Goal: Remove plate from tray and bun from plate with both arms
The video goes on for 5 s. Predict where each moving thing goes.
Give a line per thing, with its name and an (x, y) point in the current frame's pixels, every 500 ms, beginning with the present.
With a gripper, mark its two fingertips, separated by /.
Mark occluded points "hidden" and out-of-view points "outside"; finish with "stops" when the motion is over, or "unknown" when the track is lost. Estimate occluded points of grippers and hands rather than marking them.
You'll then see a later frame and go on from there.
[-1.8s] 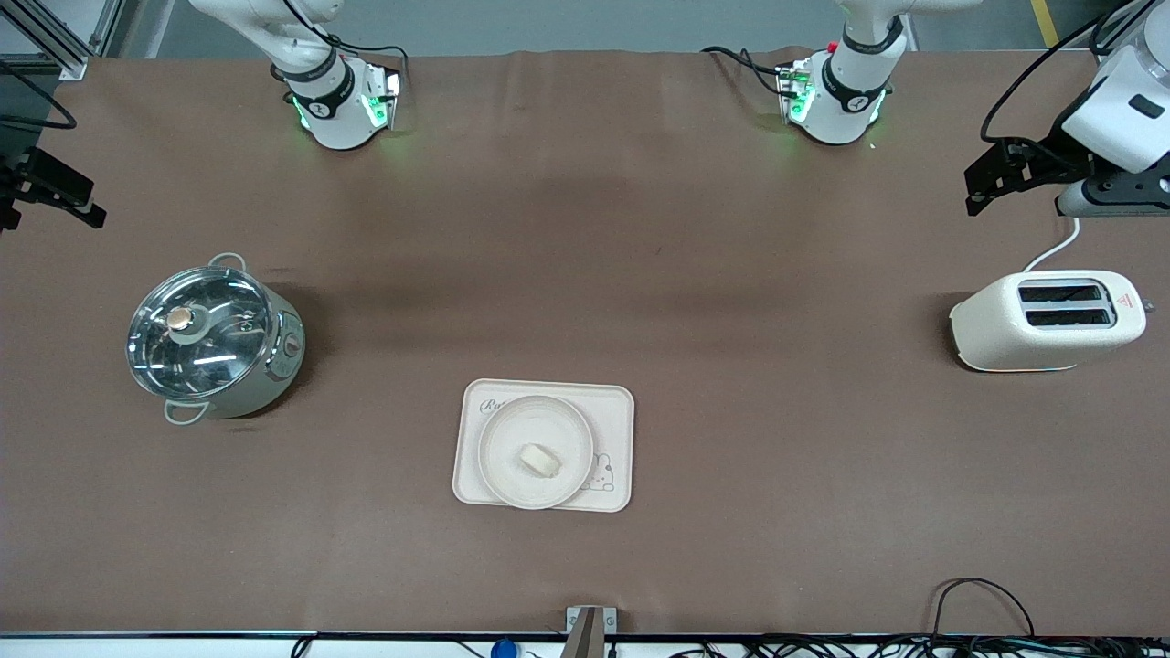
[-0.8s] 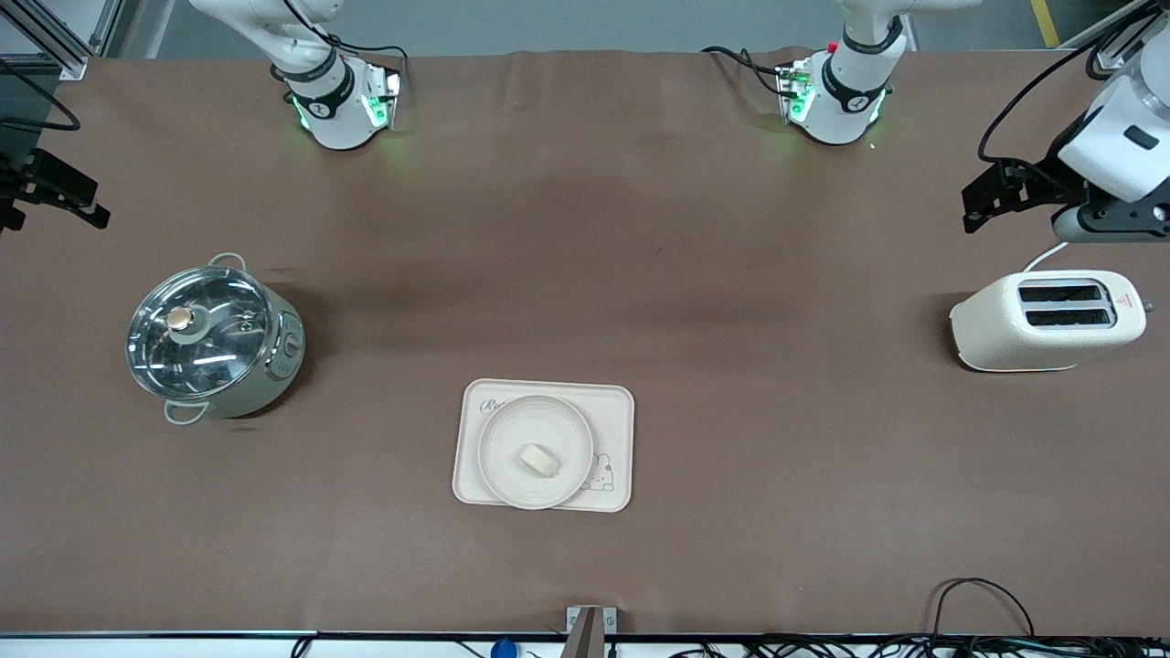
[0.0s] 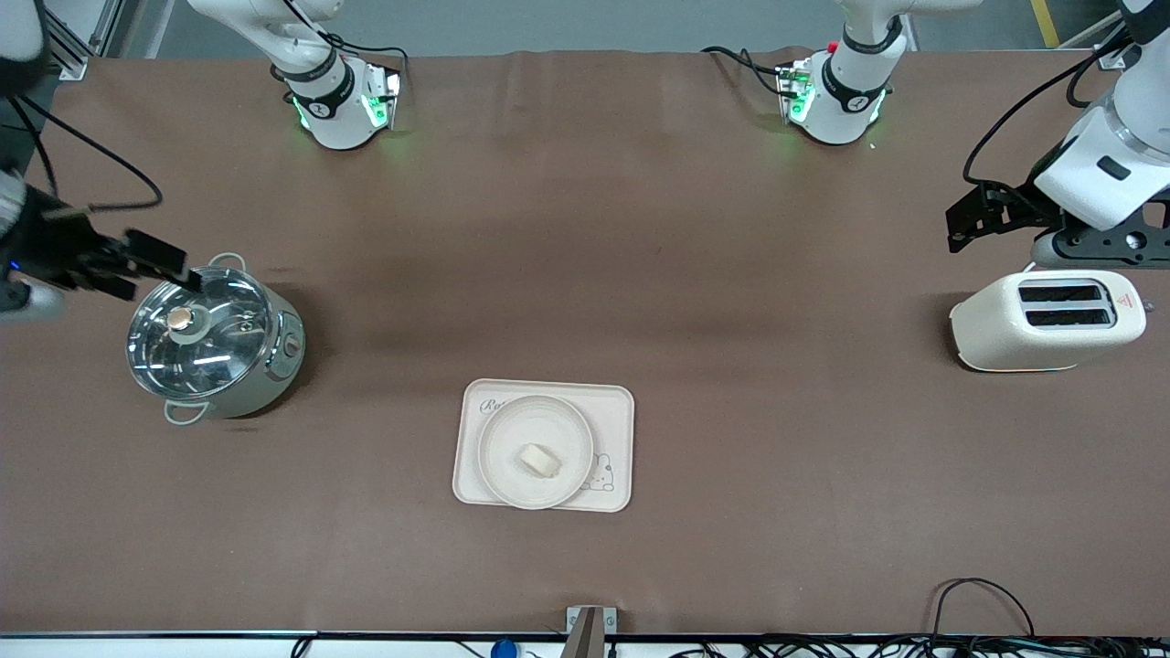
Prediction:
round white plate: (536, 451) (536, 451) (536, 451) (536, 451) (541, 453) (543, 453) (543, 464) (544, 444) (544, 401) (562, 334) (576, 292)
small white bun: (539, 461) (539, 461) (539, 461) (539, 461) (545, 462) (547, 462) (534, 490) (530, 479) (533, 438) (553, 370) (571, 323)
robot's left gripper: (954, 247)/(1034, 248) (965, 248)/(1045, 248) (966, 248)/(1046, 248) (972, 249)/(1052, 248) (974, 249)/(1054, 248) (975, 249)/(1055, 247) (984, 248)/(1065, 246) (989, 249)/(1071, 246) (996, 249)/(1078, 246) (999, 247)/(1082, 244) (1007, 243)/(1090, 239)
robot's right gripper: (136, 293)/(197, 284) (305, 371)/(359, 374) (408, 427)/(453, 436) (457, 441)/(493, 450) (482, 445)/(498, 448) (484, 451)/(494, 453) (488, 457)/(490, 458) (488, 459)/(490, 459) (481, 425)/(482, 425) (497, 329)/(499, 329) (537, 277)/(539, 277)

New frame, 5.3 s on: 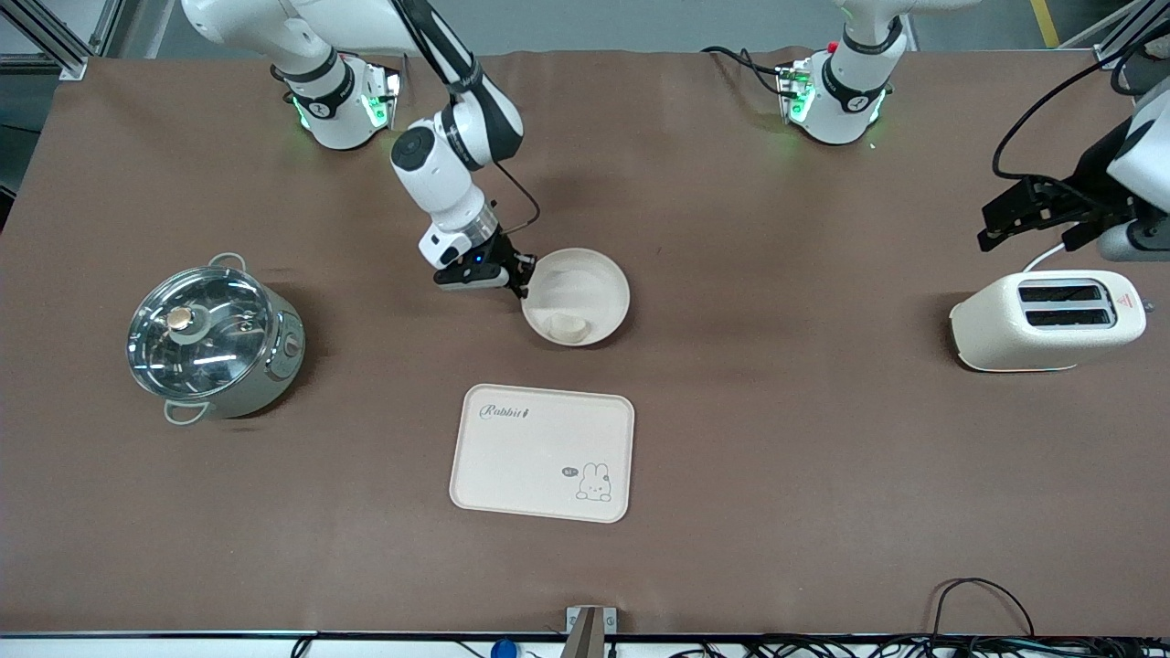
round white plate: (574, 296) (565, 318) stops
small white bun: (569, 325) (557, 348) stops
robot's left gripper: (982, 246)/(1060, 246) (913, 293)/(984, 296) (829, 309)/(896, 305) (727, 339)/(788, 330) (608, 347)/(660, 331) (559, 345)/(603, 324) (543, 349)/(581, 328) (538, 363)/(572, 344) (537, 360)/(566, 344) (545, 358)/(560, 349) (545, 356)/(554, 351)
robot's right gripper: (521, 296)/(523, 295) (510, 322)/(517, 322) (494, 322)/(531, 323) (431, 317)/(471, 321) (256, 305)/(310, 307) (53, 256)/(127, 256) (4, 241)/(85, 242) (20, 249)/(99, 250) stops

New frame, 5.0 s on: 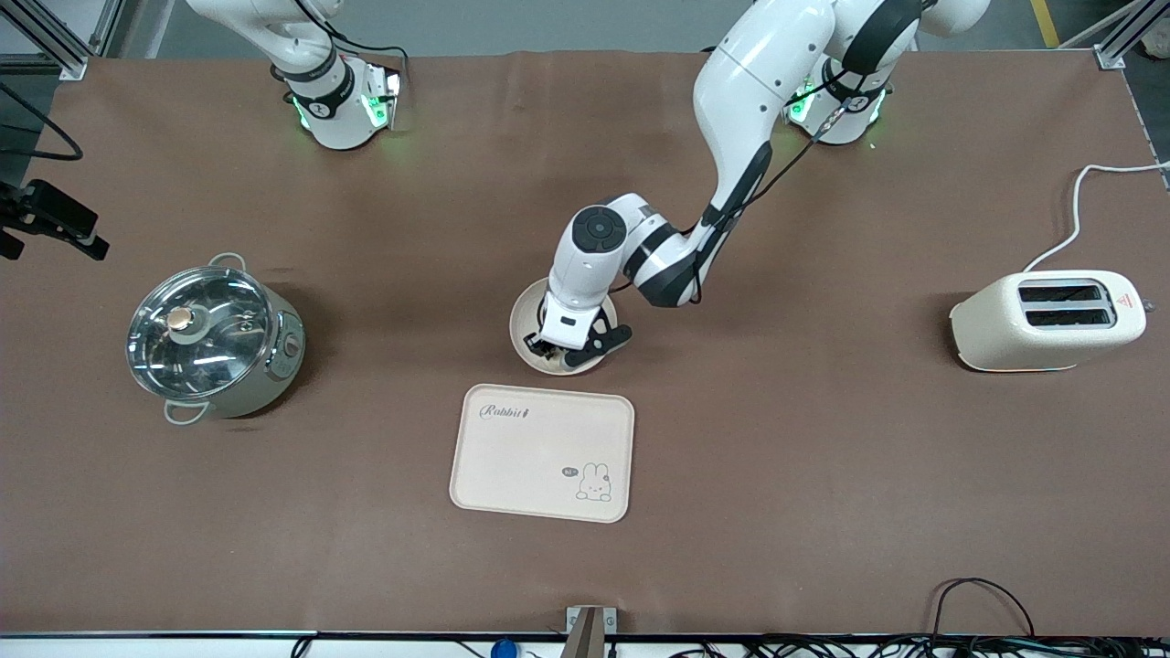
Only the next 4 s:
small white bun: (556, 355) (591, 378) (732, 448) hidden (815, 439) stops
robot's left gripper: (546, 355)/(555, 350) (581, 377)/(592, 371) (724, 447)/(734, 440) (786, 445)/(795, 438) (804, 446)/(816, 435) (801, 466)/(837, 434) (877, 447)/(931, 423) (964, 335)/(1038, 324) (992, 245)/(1075, 241)

